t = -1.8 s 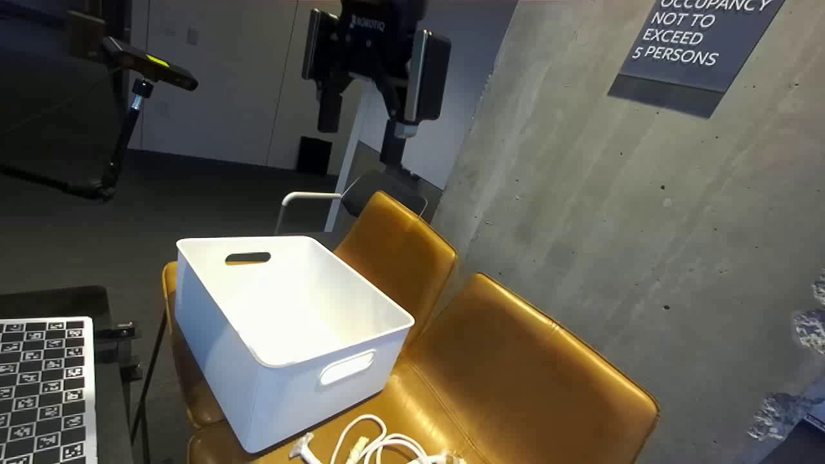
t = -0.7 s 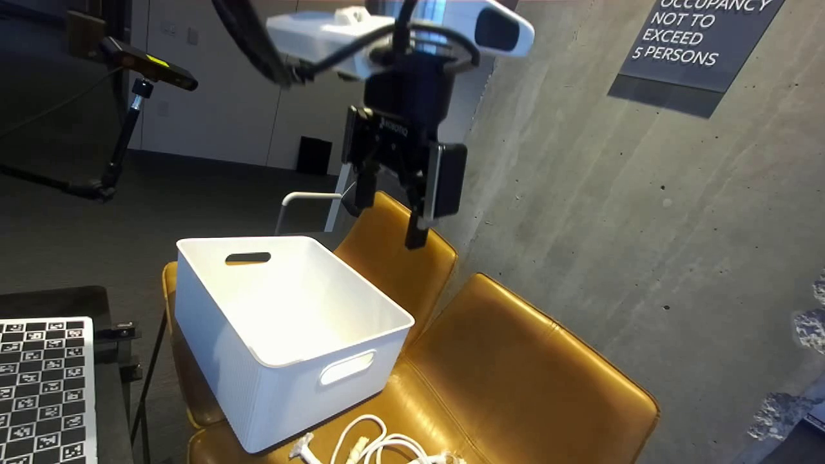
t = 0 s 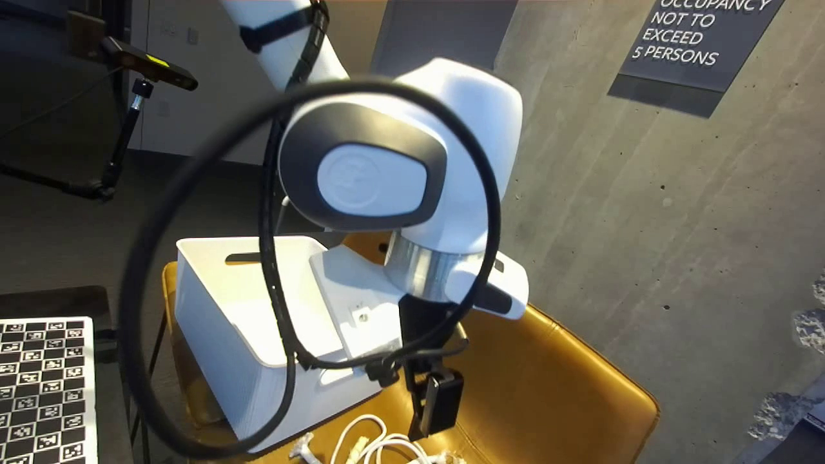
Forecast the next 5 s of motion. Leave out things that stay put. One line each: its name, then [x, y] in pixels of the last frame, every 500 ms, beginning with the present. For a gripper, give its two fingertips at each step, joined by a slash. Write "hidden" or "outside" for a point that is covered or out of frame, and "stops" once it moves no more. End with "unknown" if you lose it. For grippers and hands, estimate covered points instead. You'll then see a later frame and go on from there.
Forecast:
thick white rope: [374, 459] [374, 459] [374, 459] [374, 459] [374, 459] [374, 459] [374, 459] [425, 427] [452, 344] [414, 211] [326, 125]
gripper: [418, 434]/[384, 373] outside/[399, 429] outside outside outside outside outside [456, 431]/[451, 425] [470, 296]/[464, 292] [425, 154]/[419, 152] [336, 43]/[330, 43]

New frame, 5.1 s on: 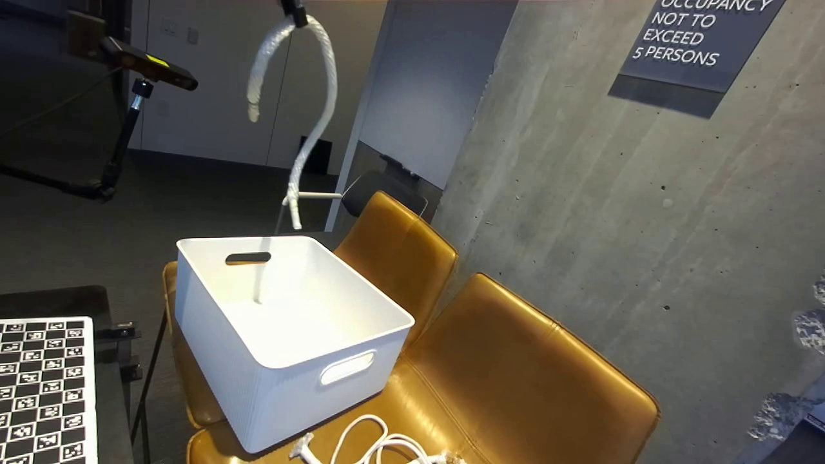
thick white rope: [302, 103] [241, 125] [294, 182] [313, 222] [316, 271] [311, 325] hidden hidden [309, 343] stops
gripper: [302, 26]/[297, 26] [244, 42]/[239, 42] [294, 107]/[289, 106] [328, 155]/[323, 153] [335, 181]/[315, 172] [361, 231]/[321, 206] [390, 408]/[346, 349] outside outside outside outside

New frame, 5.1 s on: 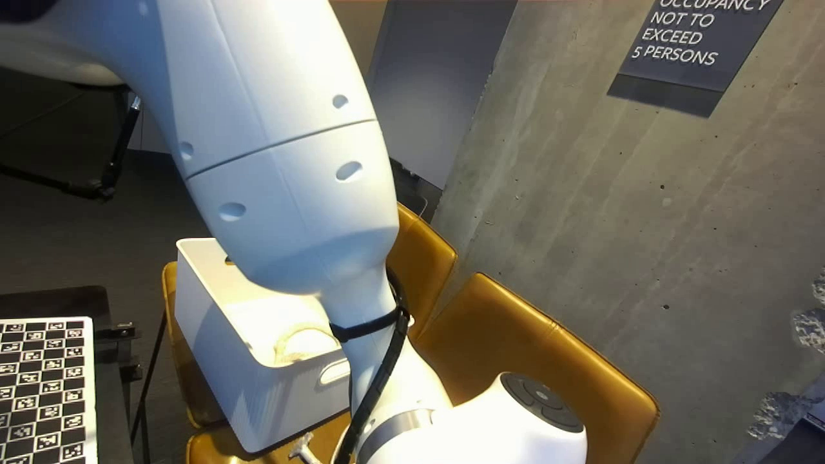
thick frayed white rope: [312, 456] [310, 458] [317, 455] [367, 436] [421, 354] [437, 248] [450, 242] [473, 308] [483, 378] [420, 458] [420, 458]
short thin white cord: hidden hidden hidden [433, 410] [422, 360] [420, 287] [420, 275] [411, 306] [404, 333] stops
gripper: outside outside outside outside/[463, 463] [487, 290]/[481, 287] [498, 151]/[490, 150] [598, 130]/[586, 130] [660, 194]/[644, 193] [621, 256]/[587, 247] [596, 301]/[525, 274] [522, 311]/[471, 281]

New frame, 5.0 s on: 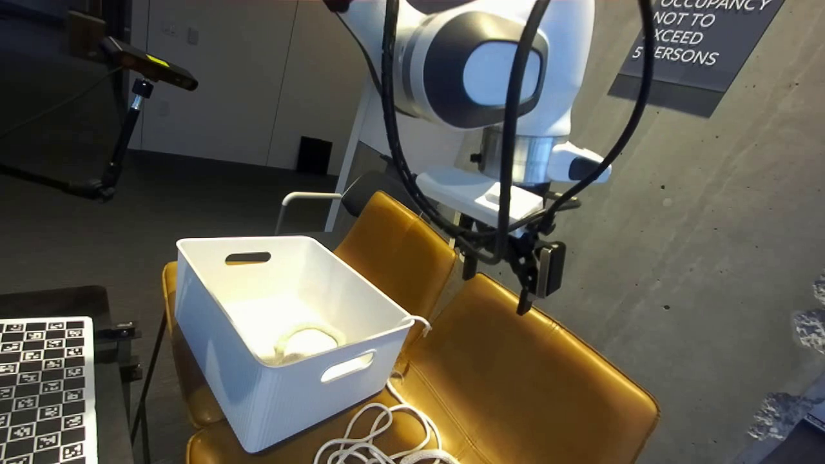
short thin white cord: [404, 333] [404, 333] [404, 333] [404, 333] [404, 333] [408, 313] [400, 261] [348, 191] [295, 200] [277, 251] [277, 305]
gripper: [522, 311]/[471, 281] [481, 339]/[445, 305] [463, 346]/[436, 311] [438, 342]/[421, 311] [423, 336]/[418, 324] [432, 323]/[431, 321] [440, 226]/[439, 224] [391, 129]/[389, 127] [321, 145]/[320, 144] [329, 176]/[328, 175] [341, 187]/[329, 179]

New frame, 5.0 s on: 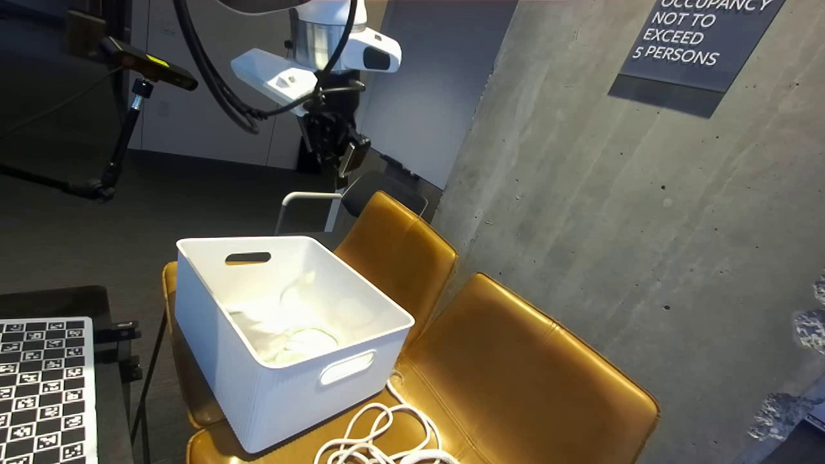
thick frayed white rope: [420, 458] [420, 458] [420, 458] [420, 458] [420, 458] [420, 458] [420, 458] [420, 458] [459, 456] [467, 405] [442, 321]
short thin white cord: [277, 305] [276, 330] stops
gripper: [341, 187]/[329, 179] [348, 235]/[319, 210] [405, 376]/[362, 325] outside/[441, 447] outside outside outside outside outside [543, 417]/[536, 412] [502, 296]/[496, 294]

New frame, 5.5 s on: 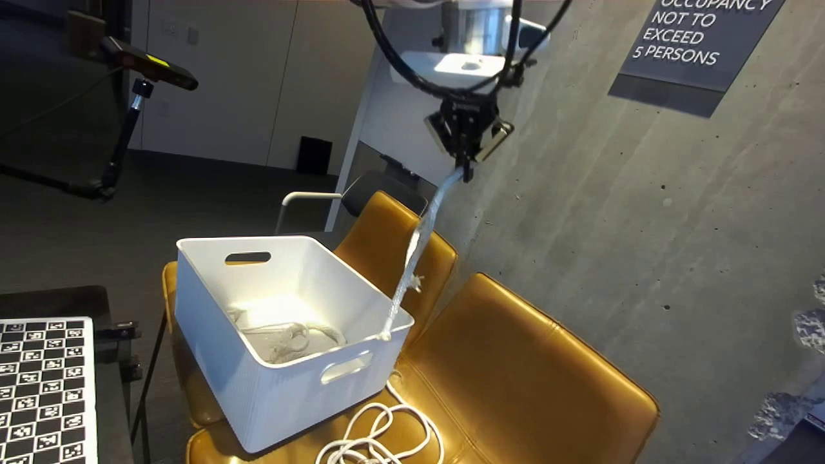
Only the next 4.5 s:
thick frayed white rope: [419, 244] [369, 220] [315, 209] [290, 221] [297, 228] [314, 224] [312, 263] [297, 331] [294, 344] [294, 344]
gripper: [468, 183]/[462, 181] [397, 81]/[391, 80] [326, 94]/[320, 94] [338, 160]/[332, 158] [346, 164]/[341, 163] [365, 157]/[359, 156] [366, 185]/[358, 182] [374, 194]/[341, 185] [400, 254]/[352, 234] [432, 385]/[377, 345]

